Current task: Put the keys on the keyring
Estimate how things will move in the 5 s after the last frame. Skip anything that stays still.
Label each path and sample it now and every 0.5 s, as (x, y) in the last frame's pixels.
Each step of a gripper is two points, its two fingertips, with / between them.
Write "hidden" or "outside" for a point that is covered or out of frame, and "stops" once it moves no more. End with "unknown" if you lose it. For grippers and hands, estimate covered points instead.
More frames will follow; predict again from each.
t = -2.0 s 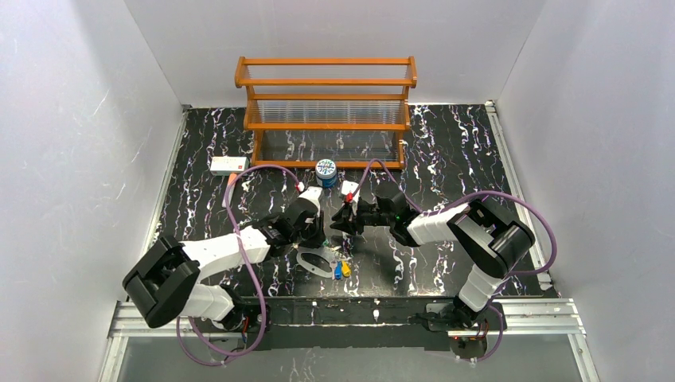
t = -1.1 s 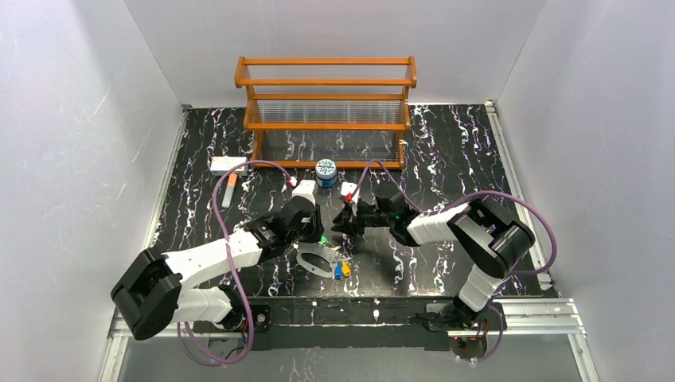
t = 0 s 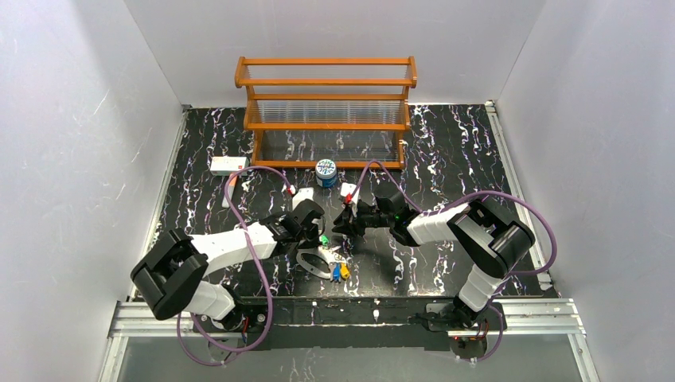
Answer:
large metal keyring: (316, 262) (314, 261) (311, 259) (316, 255) (321, 246) stops
yellow-tagged key: (344, 270) (342, 268) (341, 269) (340, 271) (335, 271) (330, 272) (327, 273) (327, 273) (328, 272) (333, 269) (334, 268)
green-tagged key: (325, 242) (327, 243) (325, 238) (324, 235) (326, 238) (329, 239) (330, 238) (327, 237) (326, 236) (330, 264) (331, 265)

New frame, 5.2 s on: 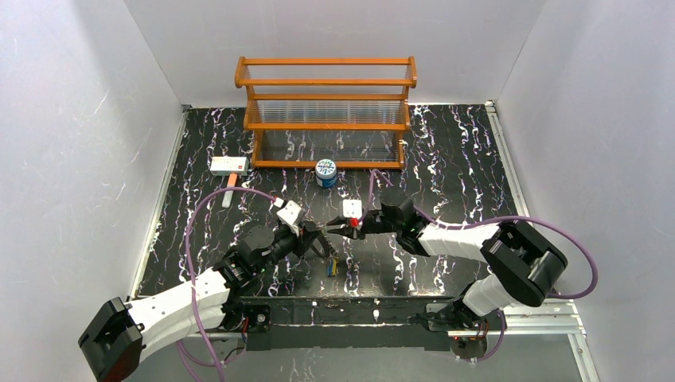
robot's right gripper: (326, 231)/(326, 225) (326, 228)/(326, 225) (326, 232)/(326, 230) (326, 232)/(326, 232) (326, 240)/(326, 240) (326, 228)/(326, 222) (326, 232)/(326, 226) (324, 229)/(324, 228) (324, 230)/(324, 230) stops

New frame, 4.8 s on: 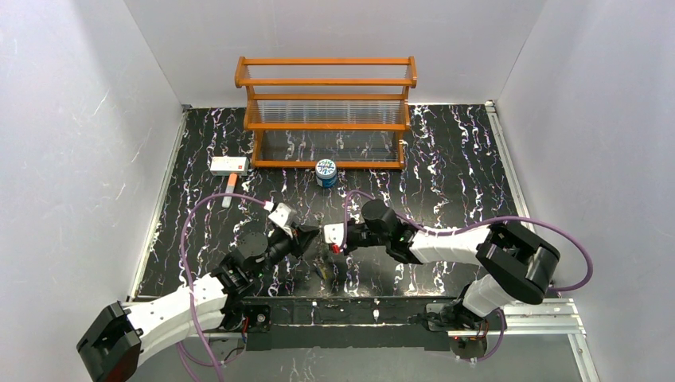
blue-tagged key: (323, 272) (325, 270) (343, 260) (341, 257) (335, 267) (334, 267) (331, 272) (327, 274) stops
yellow-tagged key: (321, 272) (330, 269) (345, 260) (343, 257) (342, 263) (340, 266) (336, 273) (331, 276) stops
second green-tagged key: hidden hidden hidden hidden hidden hidden (351, 217) (353, 219) (354, 221) (353, 239) (352, 246)
robot's left gripper: (318, 228)/(319, 229) (319, 231)/(321, 232) (322, 233)/(324, 234) (324, 231)/(325, 232) (321, 230)/(322, 231) (331, 223)/(332, 224) (349, 229)/(349, 230) (352, 236)/(353, 237) stops
robot's right gripper: (321, 241)/(320, 234) (322, 240)/(322, 229) (322, 236)/(322, 235) (324, 231)/(324, 231) (332, 232)/(332, 225) (339, 224)/(338, 219) (354, 229)/(355, 224) (358, 233)/(359, 228) (356, 243)/(356, 236) stops

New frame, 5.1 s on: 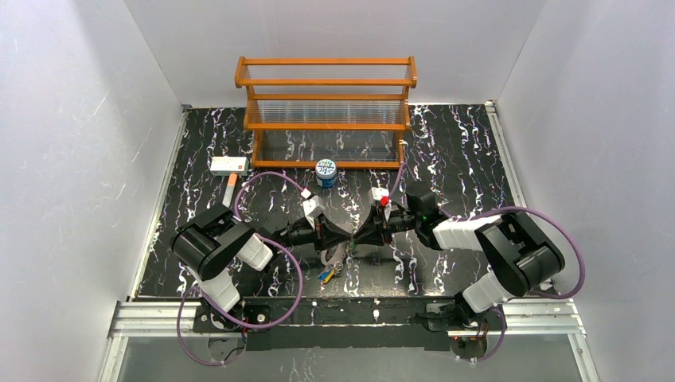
second green-tagged key: (352, 246) (351, 245) (351, 245) (350, 245) (348, 230) (344, 228) (341, 238) hidden hidden hidden (355, 243)
robot's left gripper: (351, 235)/(352, 237) (351, 235)/(352, 236) (350, 234)/(351, 235) (349, 232)/(350, 236) (340, 217)/(345, 231) (339, 234)/(341, 243) (345, 237)/(346, 243) (337, 243)/(339, 251) (348, 243)/(349, 251) (350, 247)/(350, 249) (348, 240)/(349, 241)
robot's right gripper: (353, 241)/(352, 237) (351, 240)/(351, 236) (349, 236)/(349, 236) (349, 234)/(349, 234) (351, 231)/(351, 231) (352, 244)/(352, 244) (356, 248)/(356, 248) (354, 250)/(354, 250) (351, 249)/(351, 249) (351, 249)/(351, 249) (356, 237)/(357, 227)

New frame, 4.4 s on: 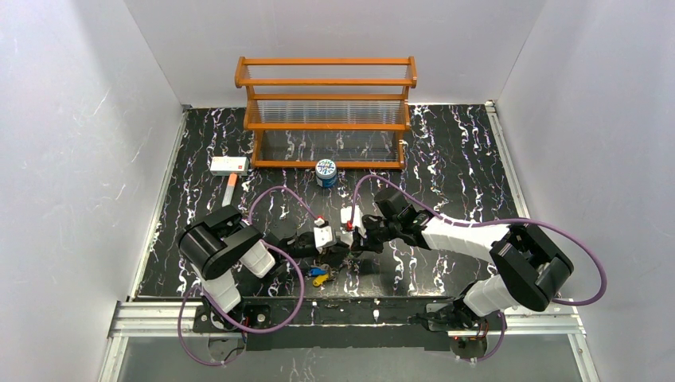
large metal keyring: (337, 252) (336, 247) (335, 243) (335, 243) (334, 242) (334, 242) (333, 241) (335, 240) stops
blue-tagged key: (315, 272) (318, 272) (320, 271) (320, 272) (321, 271) (323, 271) (325, 270) (327, 269) (329, 268) stops
yellow-tagged key: (321, 280) (322, 278) (324, 277) (324, 276) (326, 276) (327, 275) (330, 274) (332, 272) (334, 271) stops
robot's left gripper: (350, 246)/(351, 250) (350, 242)/(350, 244) (346, 241)/(346, 243) (346, 238)/(347, 239) (346, 236)/(347, 238) (346, 236)/(347, 238) (346, 233)/(346, 235) stops
robot's right gripper: (351, 249)/(351, 249) (352, 243)/(352, 237) (358, 238)/(358, 228) (356, 245)/(355, 236) (354, 243)/(353, 237) (349, 242)/(349, 234) (349, 238)/(349, 236) (346, 245)/(346, 243) (345, 240)/(345, 234) (345, 235)/(347, 227) (345, 231)/(345, 231)

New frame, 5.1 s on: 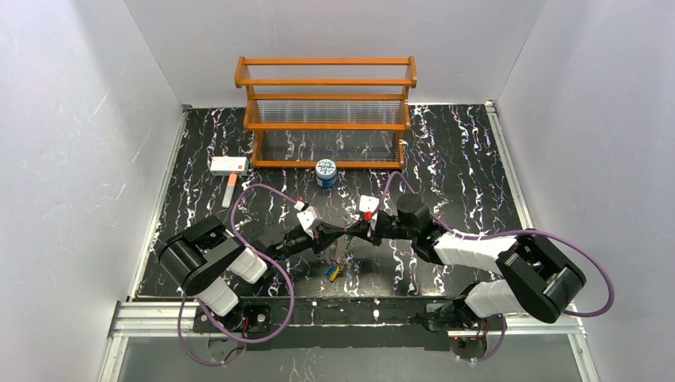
large metal keyring: (340, 243) (340, 245) (344, 245) (345, 246) (346, 247) (345, 248) (344, 247) (343, 245) (344, 237) (344, 229) (346, 224)
blue-tagged key: (332, 271) (330, 268) (330, 268) (329, 268) (329, 268) (328, 268) (327, 265) (327, 262) (334, 260) (341, 258) (348, 254)
yellow-tagged key: (336, 273) (333, 272) (332, 274) (331, 275) (329, 275) (328, 275) (327, 272) (329, 268) (336, 264) (343, 259) (350, 254)
second green-tagged key: hidden (354, 244) (362, 251) (363, 254) (364, 256) (363, 257) (362, 253) (363, 237) (359, 233) (355, 228) (355, 226)
robot's left gripper: (345, 229)/(346, 231) (337, 213)/(344, 226) (342, 230)/(346, 242) (350, 246)/(352, 253) (354, 245)/(356, 252) (360, 245)/(361, 253) (361, 248)/(362, 250) (356, 234)/(357, 236) (351, 215)/(352, 216) stops
robot's right gripper: (345, 231)/(345, 231) (347, 232)/(347, 232) (360, 244)/(360, 244) (361, 249)/(361, 249) (361, 250)/(361, 250) (360, 251)/(360, 251) (360, 250)/(360, 250) (363, 232)/(364, 221) (360, 225)/(362, 212) (360, 217)/(360, 217) (360, 219)/(360, 219)

